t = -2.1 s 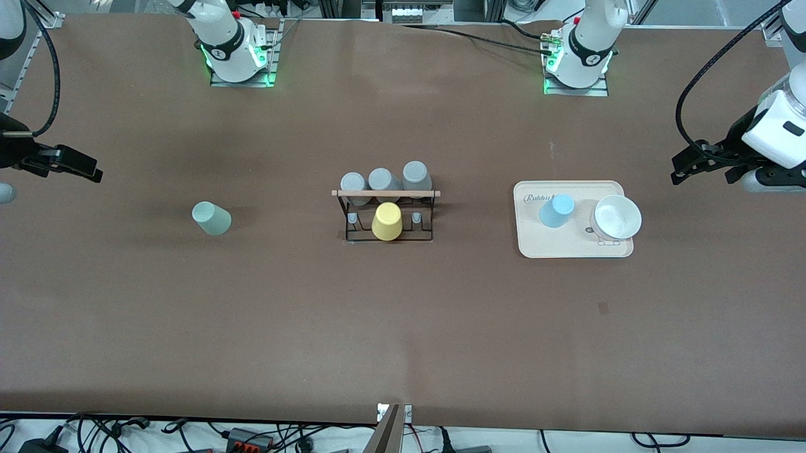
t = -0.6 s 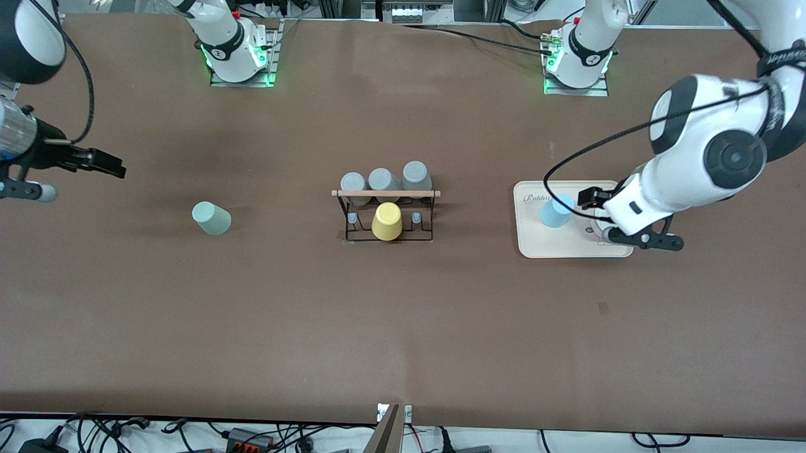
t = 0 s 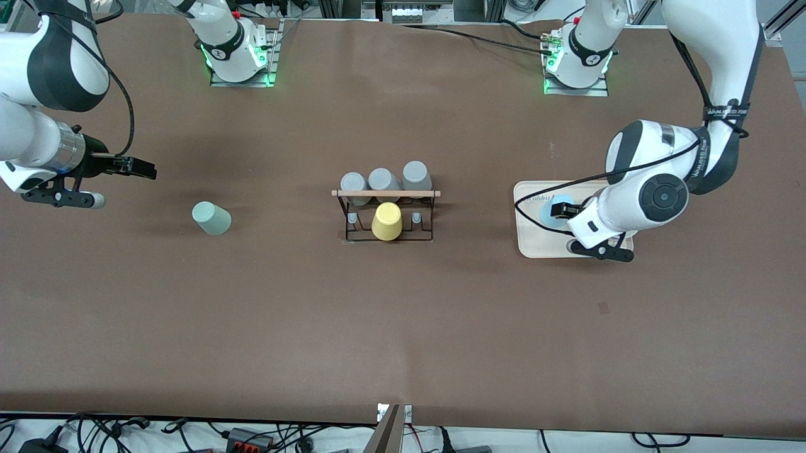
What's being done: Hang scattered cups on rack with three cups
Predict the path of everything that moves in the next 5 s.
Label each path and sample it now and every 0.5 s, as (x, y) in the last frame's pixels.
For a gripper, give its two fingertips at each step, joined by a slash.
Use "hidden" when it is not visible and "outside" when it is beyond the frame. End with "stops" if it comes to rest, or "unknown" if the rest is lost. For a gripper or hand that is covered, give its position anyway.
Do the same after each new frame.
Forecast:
light blue cup: (557, 210) (557, 210) (557, 210) (557, 210) (557, 210) (558, 213) (564, 226) (520, 237) hidden hidden hidden
robot's left gripper: (558, 215)/(595, 221) (552, 207)/(586, 212) (549, 201)/(582, 206) (545, 201)/(578, 205) (544, 203)/(573, 207) (546, 206)/(569, 209) (561, 213)/(588, 217) (513, 224)/(542, 231) (449, 223)/(477, 227) (419, 207)/(447, 213) (406, 198)/(433, 205)
robot's right gripper: (113, 171)/(153, 175) (126, 165)/(164, 170) (128, 166)/(166, 170) (130, 165)/(167, 169) (130, 166)/(167, 170) (130, 166)/(167, 170) (129, 172)/(167, 176) (152, 192)/(189, 192) (173, 207)/(207, 206) (179, 209)/(212, 208) (183, 213)/(216, 212)

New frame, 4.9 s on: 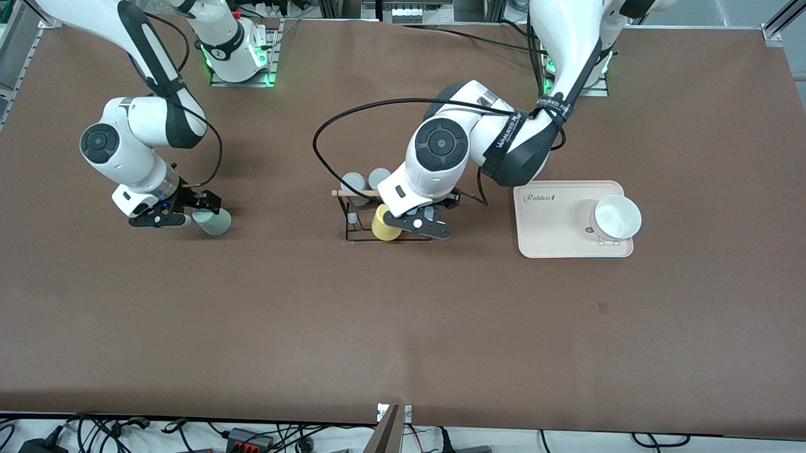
pale green cup: (212, 218) (212, 218) (212, 218) (210, 221) (209, 222) (207, 221) (224, 211) (286, 211) (340, 209) (348, 212) (350, 215)
robot's left gripper: (406, 198)/(433, 204) (406, 199)/(433, 205) (406, 203)/(432, 209) (405, 208)/(430, 214) (402, 208)/(438, 216) (471, 224)/(514, 226) (580, 244)/(626, 237) (654, 231)/(706, 229) (684, 204)/(735, 204) (671, 190)/(721, 189) (674, 189)/(723, 188)
robot's right gripper: (183, 213)/(215, 212) (187, 214)/(220, 212) (189, 214)/(221, 212) (195, 215)/(217, 214) (195, 216)/(217, 214) (185, 216)/(209, 215) (205, 201)/(232, 203) (276, 200)/(303, 205) (326, 197)/(352, 203) (332, 200)/(358, 206) (335, 203)/(360, 209)

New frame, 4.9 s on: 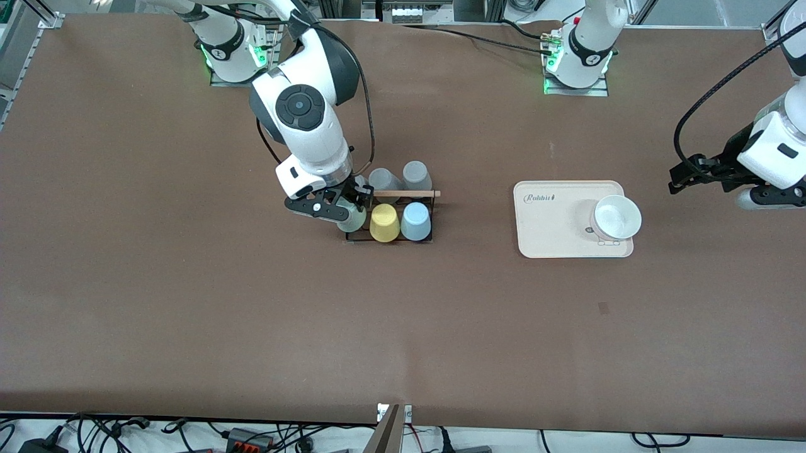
robot's right gripper: (335, 203)/(360, 208) (337, 206)/(361, 212) (340, 209)/(364, 214) (339, 209)/(363, 215) (339, 209)/(364, 215) (340, 210)/(364, 216) (341, 211)/(365, 217) (338, 211)/(367, 217) (338, 211)/(367, 217) (332, 202)/(363, 209) (280, 209)/(317, 222)

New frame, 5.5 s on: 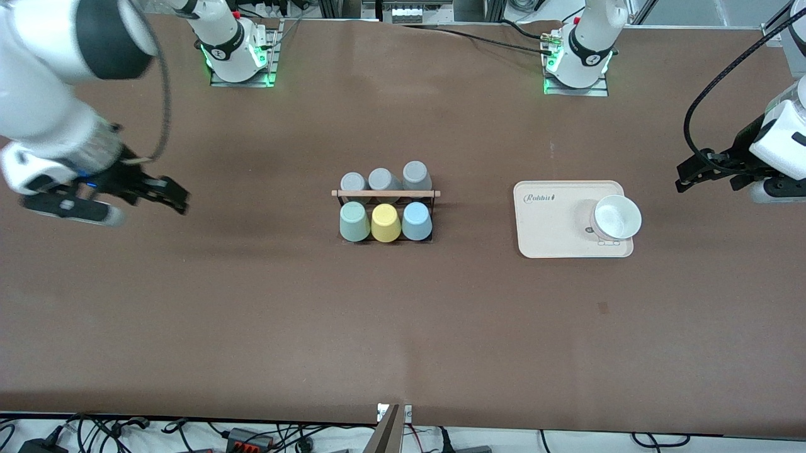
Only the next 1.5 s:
robot's right gripper: (142, 203)/(186, 212) (31, 164)/(81, 170) (43, 159)/(93, 164) (46, 161)/(96, 166)

